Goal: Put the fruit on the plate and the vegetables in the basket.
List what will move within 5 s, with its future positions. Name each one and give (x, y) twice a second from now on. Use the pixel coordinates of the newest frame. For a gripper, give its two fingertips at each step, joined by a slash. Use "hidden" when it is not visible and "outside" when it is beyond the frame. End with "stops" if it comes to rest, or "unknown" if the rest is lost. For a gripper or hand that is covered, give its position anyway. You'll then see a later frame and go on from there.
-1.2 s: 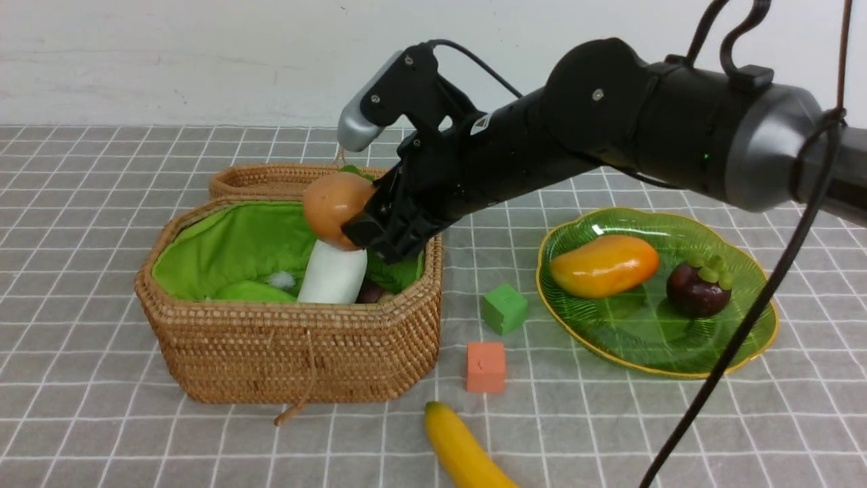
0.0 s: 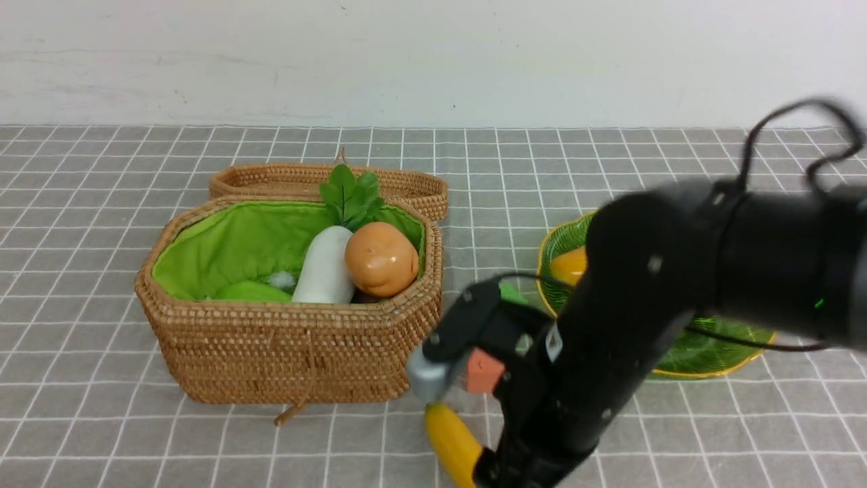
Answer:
yellow banana: (480, 469) (494, 454) (602, 340) (664, 287) (646, 319) stops
robot's right gripper: outside/(515, 455) outside (624, 330)/(640, 301) (659, 296)/(678, 271) (685, 319)/(729, 277) (810, 482)/(811, 482) (826, 480)/(826, 480) outside outside outside outside

